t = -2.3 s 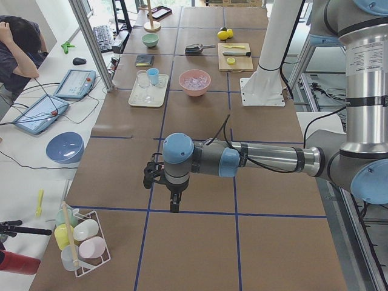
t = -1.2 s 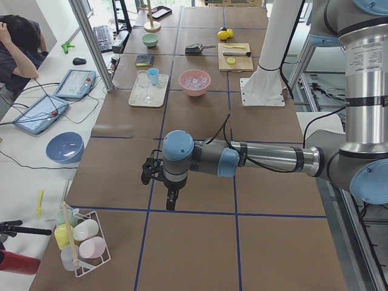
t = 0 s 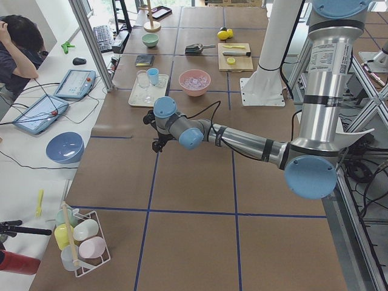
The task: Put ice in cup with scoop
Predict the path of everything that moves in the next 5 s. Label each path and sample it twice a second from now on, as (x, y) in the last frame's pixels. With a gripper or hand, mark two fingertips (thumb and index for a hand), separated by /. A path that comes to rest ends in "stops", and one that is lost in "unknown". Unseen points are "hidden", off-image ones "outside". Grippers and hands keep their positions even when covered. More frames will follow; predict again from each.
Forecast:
robot's left gripper: (161, 150)/(174, 138) (174, 127)/(188, 119) (185, 115)/(199, 108) (183, 106)/(197, 103) (178, 104)/(192, 102) (181, 104)/(195, 103) (180, 101)/(194, 102) (188, 103)/(201, 102) (192, 100)/(206, 98) (189, 97)/(202, 95) (189, 95)/(202, 94)
robot's right gripper: (208, 7)/(207, 2) (207, 7)/(206, 3) (207, 8)/(206, 4) (207, 8)/(206, 4) (207, 7)/(206, 3) (207, 7)/(206, 3) (207, 7)/(205, 3) (203, 4)/(202, 0) (201, 5)/(200, 1) (203, 14)/(202, 8) (208, 21)/(207, 15)

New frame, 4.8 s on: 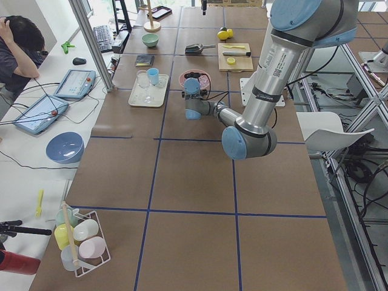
metal scoop: (197, 49) (197, 49) (197, 49) (197, 49) (197, 48) (196, 47) (195, 46) (190, 47) (188, 48) (193, 51) (196, 54)
robot's right gripper: (206, 17)/(205, 12) (211, 28)/(211, 23) (212, 41)/(212, 35) (212, 50)/(212, 44) (214, 51)/(214, 47) (215, 51)/(215, 49) (213, 45)/(213, 44) (209, 44)/(209, 43) (207, 46)/(206, 44) (212, 43)/(210, 41) (216, 44)/(213, 42)

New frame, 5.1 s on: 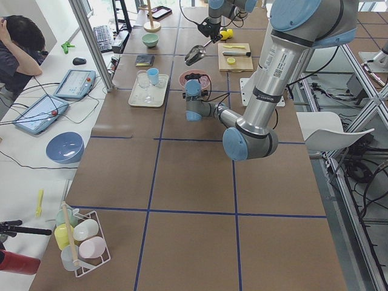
metal scoop: (196, 54) (198, 57) (199, 60) (200, 63) (200, 66) (198, 70) (197, 71) (196, 69) (196, 67) (189, 57) (181, 48)
human hand: (5, 22)/(2, 18) (7, 21)/(3, 19) (10, 21)/(6, 18) (15, 21)/(10, 18) (15, 21)/(10, 18) (10, 21)/(6, 18) (7, 21)/(4, 19) stops
robot's right gripper: (216, 44)/(213, 42) (215, 45)/(213, 43) (216, 46)/(213, 44) (218, 47)/(215, 45) (217, 51)/(214, 49) (213, 58)/(211, 56) (212, 60)/(210, 58) (213, 58)/(211, 56) (212, 57)/(209, 56) (211, 50)/(208, 49) (205, 43)/(203, 41)

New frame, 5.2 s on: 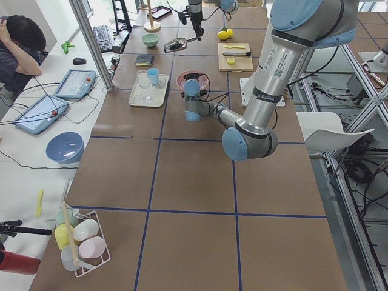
metal scoop: (178, 44) (172, 48) (165, 51) (164, 52) (163, 49) (163, 47) (163, 46) (163, 44) (164, 39) (171, 29) (178, 29)
robot's right gripper: (202, 42)/(200, 40) (194, 45)/(192, 43) (188, 47)/(187, 45) (185, 43)/(183, 41) (185, 38)/(183, 36) (183, 34)/(181, 32) (183, 33)/(181, 31) (183, 33)/(181, 31) (185, 30)/(183, 28) (194, 26)/(193, 24) (200, 28)/(200, 26)

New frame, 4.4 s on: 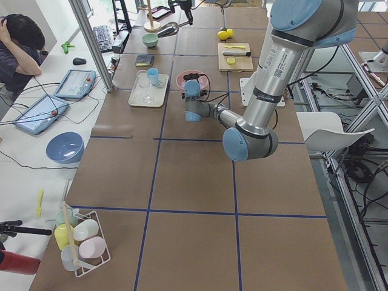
metal scoop: (170, 29) (176, 29) (182, 31) (188, 37) (193, 43) (196, 48) stops
robot's left gripper: (188, 96)/(202, 95) (188, 96)/(202, 94) (188, 95)/(202, 93) (188, 95)/(202, 93) (188, 95)/(202, 93) (188, 95)/(202, 93) (188, 95)/(202, 93) (188, 97)/(201, 95) (183, 104)/(197, 102) (177, 112)/(191, 107) (162, 120)/(177, 116)
robot's right gripper: (192, 26)/(191, 24) (199, 27)/(199, 25) (204, 34)/(204, 32) (211, 43)/(211, 42) (214, 49)/(214, 47) (215, 50)/(215, 48) (214, 52)/(213, 47) (200, 43)/(201, 36) (194, 20)/(192, 13) (197, 3)/outside (203, 1)/outside

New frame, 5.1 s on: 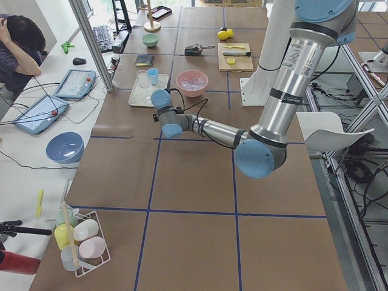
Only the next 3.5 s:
human hand: (6, 21)/(2, 19) (7, 21)/(3, 19) (9, 22)/(6, 19) (31, 29)/(32, 26) (53, 37)/(58, 32) (63, 43)/(69, 40) (70, 48)/(77, 47) (70, 47)/(77, 47)
robot's left gripper: (157, 123)/(173, 119) (132, 146)/(151, 141) (132, 195)/(150, 181) (156, 222)/(167, 200) (165, 218)/(172, 196) (166, 216)/(174, 194) (167, 218)/(174, 195) (166, 221)/(174, 198)

